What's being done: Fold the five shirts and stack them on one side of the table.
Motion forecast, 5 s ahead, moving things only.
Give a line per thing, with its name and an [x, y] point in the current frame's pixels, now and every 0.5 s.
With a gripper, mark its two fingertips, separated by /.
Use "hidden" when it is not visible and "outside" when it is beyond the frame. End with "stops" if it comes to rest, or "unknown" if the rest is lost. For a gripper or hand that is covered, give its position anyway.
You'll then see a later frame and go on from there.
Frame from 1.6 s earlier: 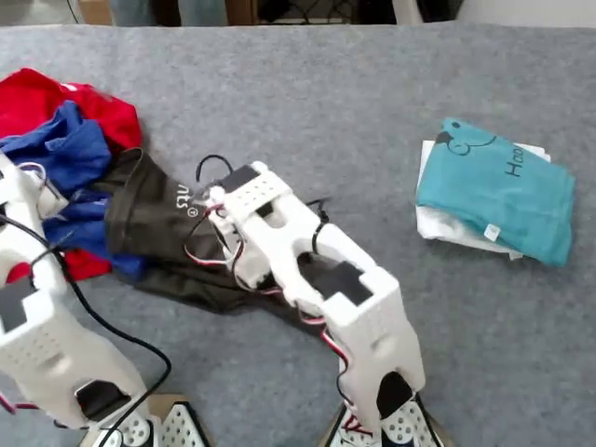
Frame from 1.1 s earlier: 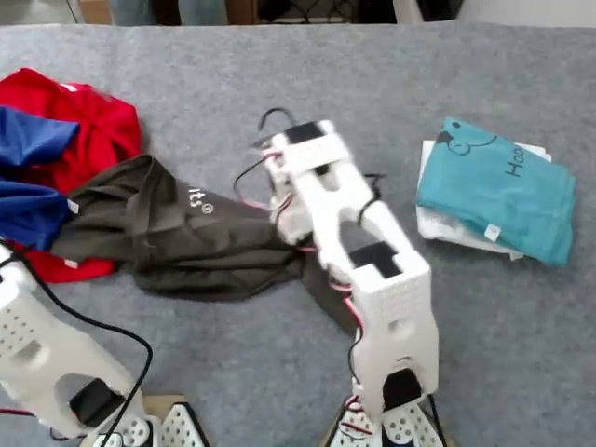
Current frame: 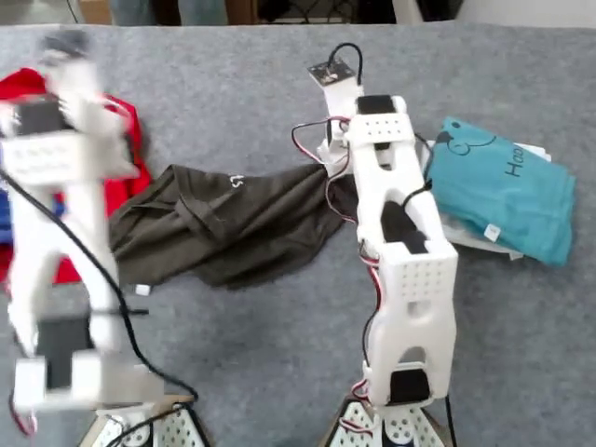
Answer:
left gripper: [110, 166]/[133, 160] [144, 179]/[168, 180] [177, 193]/[203, 199] [197, 204]/[223, 213] [198, 207]/[223, 215] [199, 207]/[223, 215] [200, 205]/[223, 213] [201, 202]/[221, 210] [195, 200]/[215, 209] stops
right gripper: [347, 177]/[353, 176] [346, 171]/[351, 170] [344, 165]/[349, 164] stops

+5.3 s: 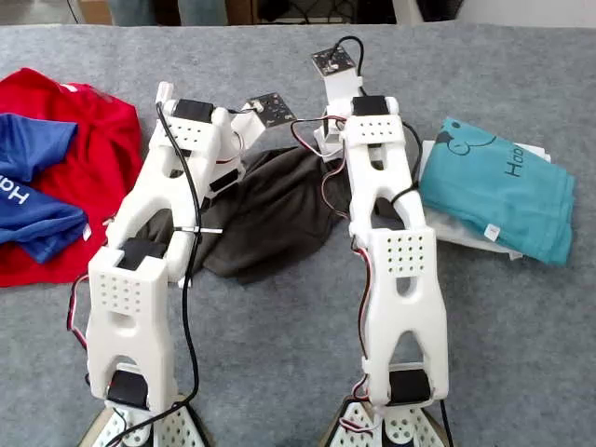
dark olive T-shirt with white print: [257, 217] [257, 217] [257, 214] [252, 209] [227, 191] [203, 185] [202, 188] [209, 200] [217, 212] [223, 222] [223, 222]
left gripper: [193, 199]/[211, 208] [192, 199]/[209, 206] [198, 197]/[204, 201] [186, 172]/[192, 174] [121, 99]/[126, 96] [73, 89]/[77, 85] [59, 91]/[63, 88] [59, 91]/[63, 88] [59, 91]/[63, 88] [61, 91]/[66, 87] [72, 89]/[76, 86]
right gripper: [343, 161]/[348, 160] [343, 161]/[348, 160] [344, 162]/[349, 162] [352, 167]/[358, 166] [359, 163]/[370, 161] [302, 199]/[315, 196] [311, 238]/[318, 235] [339, 266]/[346, 262] [366, 293]/[373, 289] [374, 302]/[382, 297] [313, 247]/[327, 241]

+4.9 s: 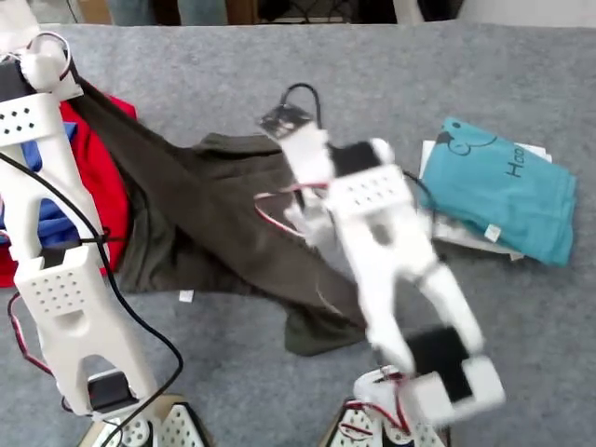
right gripper: [317, 250]/[331, 243] [300, 237]/[310, 234] [319, 253]/[329, 250] [303, 236]/[316, 231] [287, 218]/[304, 212] [293, 220]/[306, 216] [323, 244]/[332, 241] [341, 260]/[350, 257] [325, 200]/[339, 196] [310, 161]/[327, 156] [304, 201]/[318, 196]

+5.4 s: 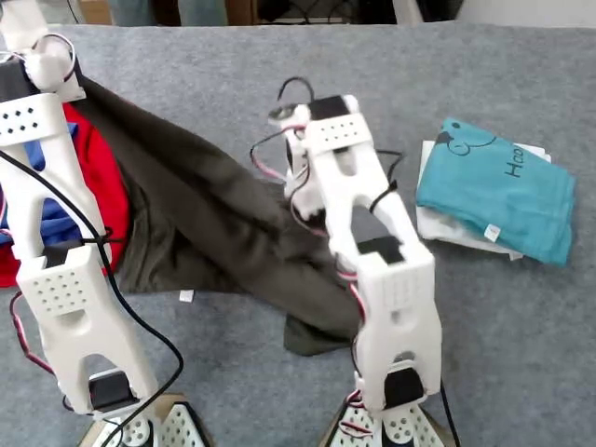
dark olive T-shirt with white print: [220, 226] [218, 227] [216, 227] [216, 227] [216, 227] [216, 227] [216, 227] [216, 227] [216, 227] [216, 227] [214, 195]
left gripper: [74, 90]/[79, 87] [74, 90]/[79, 87] [74, 90]/[79, 87] [74, 90]/[79, 87] [74, 90]/[79, 87] [74, 90]/[79, 87] [74, 90]/[79, 87] [74, 90]/[79, 87] [74, 90]/[79, 87] [74, 90]/[79, 87] [64, 58]/[69, 55]
right gripper: [315, 229]/[325, 225] [311, 207]/[324, 203] [306, 191]/[323, 185] [299, 194]/[317, 189] [293, 198]/[310, 193] [294, 195]/[313, 193] [296, 191]/[318, 192] [292, 198]/[313, 199] [287, 198]/[306, 199] [295, 200]/[302, 199] [310, 123]/[317, 121]

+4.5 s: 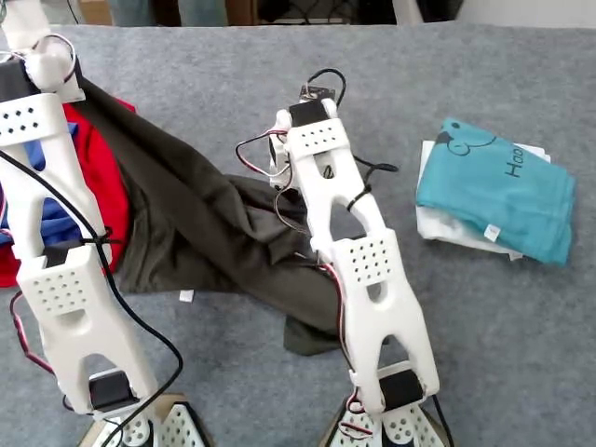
dark olive T-shirt with white print: [216, 227] [214, 195] [218, 159] [260, 160] [323, 226] [289, 228] [235, 167] [233, 152] [236, 154] [243, 175] [256, 207]
left gripper: [74, 90]/[79, 87] [64, 58]/[69, 55] [46, 24]/[52, 20] outside outside [4, 170]/[12, 168] [18, 106]/[25, 103] [48, 69]/[54, 67] [74, 63]/[81, 61] [87, 119]/[94, 118] [116, 200]/[123, 200]
right gripper: [295, 200]/[302, 199] [310, 123]/[317, 121] [338, 41]/[346, 39] [461, 1]/[476, 0] [554, 57]/[568, 54] outside outside outside outside [354, 27]/[362, 24] [366, 115]/[373, 111]

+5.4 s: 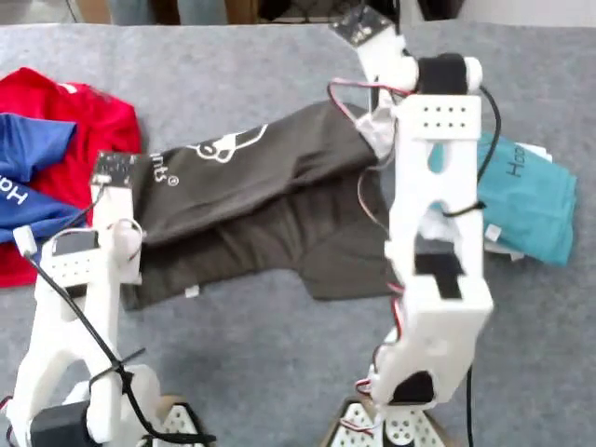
dark olive T-shirt with white print: [262, 207] [266, 214] [262, 219] [261, 222] [259, 224] [258, 224] [258, 224] [258, 224] [259, 224] stops
left gripper: [130, 252]/[137, 252] [132, 266]/[139, 266] [128, 276]/[134, 276] [134, 297]/[141, 297] [136, 302]/[143, 302] [135, 303]/[151, 303] [103, 284]/[127, 285] [97, 251]/[116, 253] [135, 237]/[143, 236] stops
right gripper: [375, 156]/[382, 153] [391, 220]/[398, 216] [405, 256]/[412, 252] [410, 267]/[416, 264] [411, 272]/[417, 269] [407, 278]/[421, 272] [391, 241]/[410, 232] [364, 186]/[383, 179] [356, 163]/[370, 160] [369, 153]/[380, 152] [372, 146]/[386, 145]

